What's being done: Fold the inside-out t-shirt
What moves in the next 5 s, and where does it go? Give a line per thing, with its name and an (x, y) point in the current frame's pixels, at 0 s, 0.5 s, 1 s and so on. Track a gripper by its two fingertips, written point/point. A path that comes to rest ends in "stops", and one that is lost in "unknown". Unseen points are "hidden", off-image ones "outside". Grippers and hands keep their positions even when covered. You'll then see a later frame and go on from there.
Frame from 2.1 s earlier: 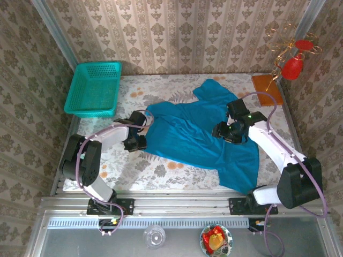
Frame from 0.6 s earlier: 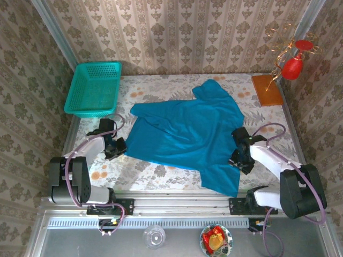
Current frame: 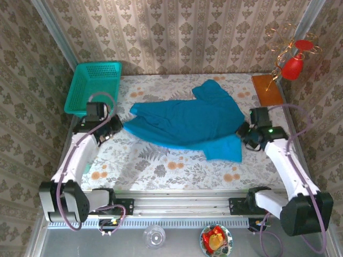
blue t-shirt: (193, 122) (197, 94) (197, 94) (197, 95) (188, 99) (192, 96) (190, 103) (189, 109) (189, 112) (189, 114) (190, 126)
robot's left gripper: (121, 126)/(121, 126) (108, 72)/(108, 72) (101, 68)/(101, 68) (87, 61)/(87, 60) (78, 56)/(78, 56) (104, 48)/(104, 48) (94, 29)/(94, 29) (125, 123)/(125, 123) (128, 132)/(128, 132) (125, 143)/(125, 143) (123, 161)/(123, 160)
robot's right gripper: (240, 135)/(240, 135) (303, 65)/(303, 65) (305, 57)/(305, 57) (302, 64)/(302, 65) (321, 60)/(321, 61) (276, 46)/(276, 46) (282, 23)/(282, 24) (241, 116)/(242, 117) (222, 124)/(233, 128) (213, 151)/(225, 157) (222, 165)/(233, 174)

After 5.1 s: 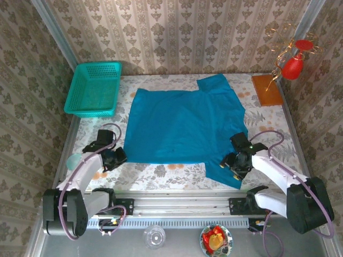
robot's left gripper: (123, 161)/(124, 161) (127, 141)/(128, 140) (133, 153)/(134, 153) (130, 154)/(131, 153) (133, 108)/(135, 107) (147, 86)/(149, 85) (146, 95)/(148, 94) (142, 94)/(143, 94) (138, 93)/(141, 91) (142, 91)/(145, 90) (133, 147)/(136, 146)
robot's right gripper: (223, 167)/(234, 175) (220, 141)/(230, 149) (228, 143)/(237, 152) (231, 146)/(239, 155) (223, 110)/(231, 117) (216, 88)/(223, 94) (214, 87)/(220, 93) (221, 86)/(226, 95) (224, 86)/(230, 94) (225, 97)/(232, 105) (224, 141)/(232, 149)

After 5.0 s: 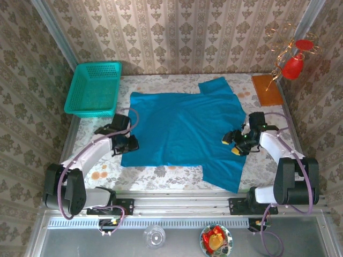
robot's left gripper: (133, 148)/(136, 147) (126, 162)/(129, 161) (120, 161)/(123, 160) (118, 169)/(124, 166) (118, 169)/(122, 166) (120, 166)/(125, 163) (122, 164)/(126, 161) (119, 167)/(124, 164) (119, 167)/(123, 165) (121, 165)/(122, 165) (122, 164)/(122, 164)
robot's right gripper: (224, 142)/(232, 150) (230, 150)/(238, 158) (235, 147)/(244, 155) (236, 147)/(246, 155) (237, 146)/(246, 154) (238, 148)/(247, 156) (238, 149)/(247, 157) (238, 149)/(247, 157) (239, 150)/(248, 158) (235, 158)/(245, 165) (234, 177)/(243, 185)

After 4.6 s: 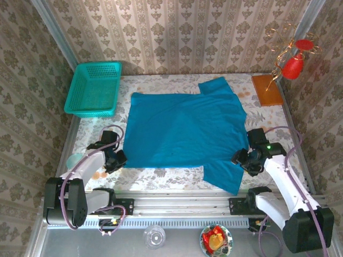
blue t-shirt: (189, 132) (189, 132) (189, 132) (189, 132) (190, 131) (191, 130) (191, 130) (191, 128) (191, 126) stops
robot's left gripper: (122, 165)/(122, 165) (122, 164)/(122, 164) (122, 164)/(122, 164) (121, 164)/(121, 164) (120, 159)/(120, 159) (119, 159)/(119, 159) (123, 149)/(123, 149) (124, 143)/(124, 143) (125, 142)/(125, 142) (126, 141)/(126, 141) (125, 136)/(126, 136)
robot's right gripper: (234, 162)/(244, 169) (234, 177)/(242, 185) (234, 180)/(239, 187) (233, 182)/(234, 184) (238, 171)/(238, 171) (245, 170)/(245, 170) (236, 144)/(236, 144) (233, 130)/(233, 130) (226, 126)/(226, 126) (223, 124)/(223, 124) (225, 122)/(227, 123)

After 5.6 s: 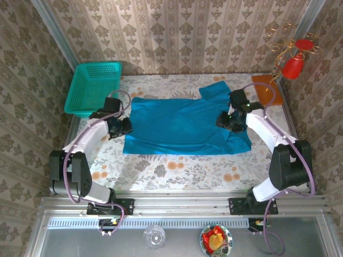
robot's left gripper: (128, 131)/(129, 130) (134, 155)/(134, 155) (134, 155)/(134, 155) (131, 146)/(131, 146) (129, 147)/(129, 147) (127, 149)/(127, 149) (127, 150)/(127, 150) (136, 140)/(138, 139) (183, 126)/(185, 127) (206, 130)/(207, 133) (209, 133)/(209, 136)
robot's right gripper: (219, 125)/(226, 128) (185, 147)/(198, 150) (181, 136)/(193, 141) (186, 132)/(198, 137) (198, 149)/(211, 153) (202, 145)/(214, 149) (195, 113)/(201, 118) (214, 131)/(221, 134) (221, 131)/(227, 134) (222, 132)/(228, 136) (220, 131)/(225, 135)

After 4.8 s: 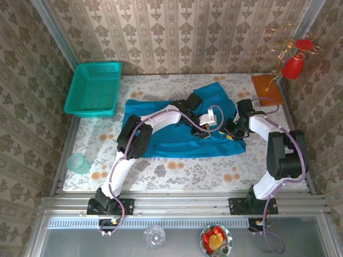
robot's left gripper: (209, 133)/(209, 136) (208, 137)/(208, 137) (201, 133)/(201, 133) (195, 132)/(195, 132) (202, 125)/(204, 128) (205, 131)/(206, 133) (203, 132)/(205, 135) (209, 133)/(209, 134) (204, 133)/(204, 133) (196, 125)/(196, 125) (193, 125)/(194, 126)
robot's right gripper: (221, 132)/(227, 136) (218, 130)/(222, 133) (216, 118)/(220, 121) (216, 115)/(221, 118) (218, 127)/(224, 130) (211, 127)/(217, 131) (218, 136)/(218, 136) (218, 136)/(218, 136) (218, 129)/(222, 132) (222, 127)/(227, 130) (211, 123)/(217, 127)

